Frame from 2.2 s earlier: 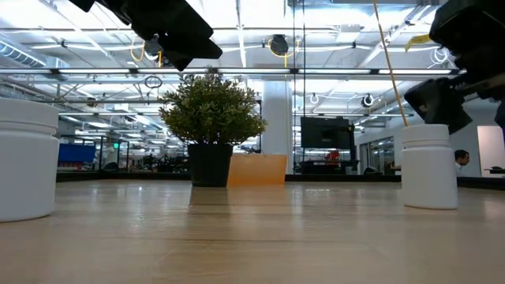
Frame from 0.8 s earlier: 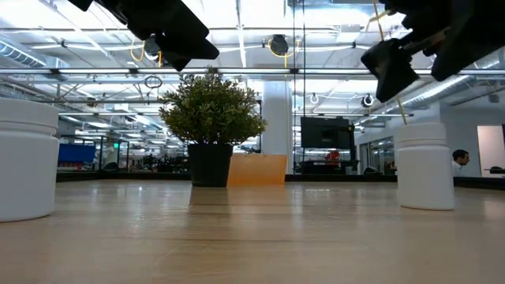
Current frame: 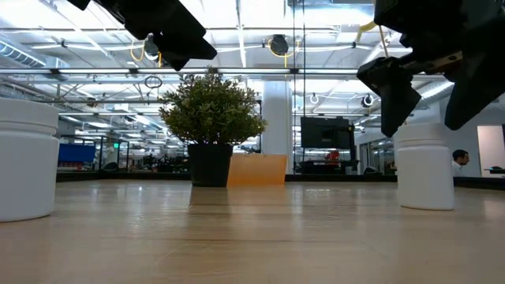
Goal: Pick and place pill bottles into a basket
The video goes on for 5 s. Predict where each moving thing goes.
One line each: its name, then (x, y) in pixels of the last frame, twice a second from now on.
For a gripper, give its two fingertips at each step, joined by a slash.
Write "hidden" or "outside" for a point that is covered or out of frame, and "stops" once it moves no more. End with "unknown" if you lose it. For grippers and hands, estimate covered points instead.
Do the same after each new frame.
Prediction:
white pill bottle: (425, 166) (430, 166) (433, 166) (428, 166) (354, 96) (287, 71) (273, 107) (270, 136) (272, 149) (277, 159) (281, 168)
robot's left gripper: (215, 54)/(203, 34) (212, 51)/(199, 30) (208, 47)/(193, 24) (208, 47)/(193, 24) (208, 47)/(193, 24) (207, 48)/(192, 25) (204, 52)/(189, 30) (202, 55)/(186, 34) (197, 55)/(180, 32) stops
robot's right gripper: (450, 126)/(390, 135) (455, 119)/(400, 128) (454, 121)/(395, 129) (443, 143)/(403, 146) (349, 70)/(335, 75) (288, 56)/(286, 57) (271, 100)/(270, 101) (267, 125)/(266, 126) (273, 144)/(272, 145) (277, 158)/(276, 158) (273, 121)/(271, 122)

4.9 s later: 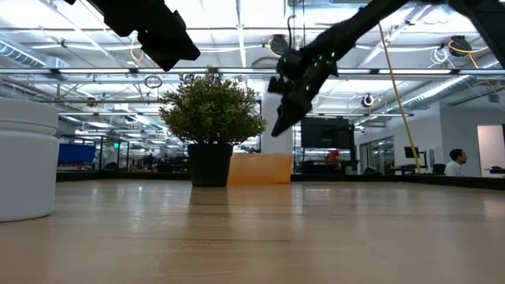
white pill bottle: (17, 159) (17, 159) (17, 159) (17, 159) (17, 159) (21, 159) (24, 159) (109, 65) (192, 33) (215, 56) hidden
robot's left gripper: (197, 55)/(180, 32) (145, 66)/(120, 47) (102, 27)/outside (68, 78)/outside (65, 104)/outside (86, 123)/outside (70, 152)/outside (105, 87)/(64, 76) (211, 21)/(205, 14) (215, 42)/(214, 40) (238, 90)/(238, 91)
robot's right gripper: (274, 135)/(272, 136) (291, 76)/(287, 85) (315, 54)/(304, 74) (294, 71)/(291, 81) (288, 68)/(288, 80) (287, 66)/(287, 78) (287, 66)/(286, 78) (294, 71)/(292, 81) (307, 112)/(304, 115) (301, 139)/(299, 140) (291, 133)/(289, 136)

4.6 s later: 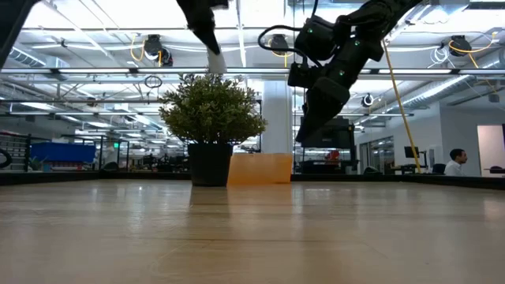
white pill bottle: (217, 62) hidden hidden hidden hidden hidden (251, 140) (250, 153) (250, 164) (251, 167) (251, 168)
robot's left gripper: (219, 52)/(218, 51) (241, 97)/(240, 98) (246, 104)/(244, 103) (248, 102)/(246, 100) (252, 110)/(250, 109) (256, 121)/(254, 120) (256, 133)/(254, 132) (255, 147)/(253, 145) (256, 157)/(254, 156) stops
robot's right gripper: (299, 139)/(298, 141) (290, 133)/(289, 136) (308, 148)/(308, 149) (319, 164)/(320, 163) (311, 138)/(312, 139) (310, 126)/(310, 129) (306, 123)/(306, 125) (295, 82)/(295, 87) outside/(306, 15) (318, 0)/(308, 17) (319, 5)/(309, 22)

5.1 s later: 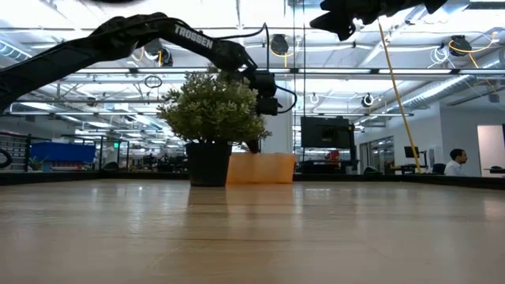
robot's left gripper: (258, 156)/(256, 154) (256, 119)/(254, 116) (238, 33)/(232, 19) outside outside outside outside outside outside (20, 6)/outside (36, 17)/outside
robot's right gripper: (320, 6)/(310, 23) (319, 6)/(309, 23) (317, 7)/(308, 23) outside/(309, 17) (328, 3)/(314, 25) (325, 5)/(312, 28) (324, 2)/(311, 25) outside/(311, 23) outside/(316, 8) outside/(339, 23) (441, 3)/(396, 35)

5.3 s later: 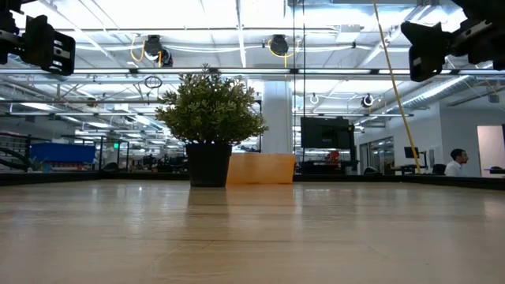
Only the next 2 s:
robot's right gripper: (452, 6)/(406, 37) outside/(416, 31) outside/(431, 25) outside/(428, 26) (473, 12)/(428, 38)

